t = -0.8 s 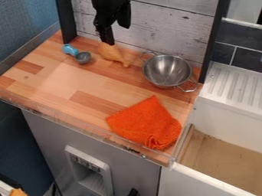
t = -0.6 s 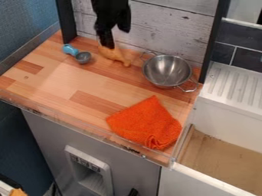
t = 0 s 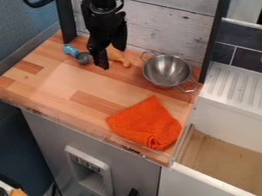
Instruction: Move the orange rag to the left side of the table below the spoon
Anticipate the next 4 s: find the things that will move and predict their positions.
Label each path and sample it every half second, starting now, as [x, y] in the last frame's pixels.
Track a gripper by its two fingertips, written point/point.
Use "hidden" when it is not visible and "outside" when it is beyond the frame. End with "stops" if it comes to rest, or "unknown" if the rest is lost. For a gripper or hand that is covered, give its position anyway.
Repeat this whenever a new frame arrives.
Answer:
orange rag: [146, 123] [146, 123] [146, 123] [146, 122] [120, 112] [95, 98] [77, 84] stops
black robot gripper: [104, 68]/[120, 50] [117, 101]/[136, 82] [127, 116]/[146, 99] [134, 128]/[154, 111] [108, 115]/[124, 97] [84, 100]/[96, 83] [61, 83]/[72, 67] [44, 75]/[52, 60] [36, 70]/[44, 54]

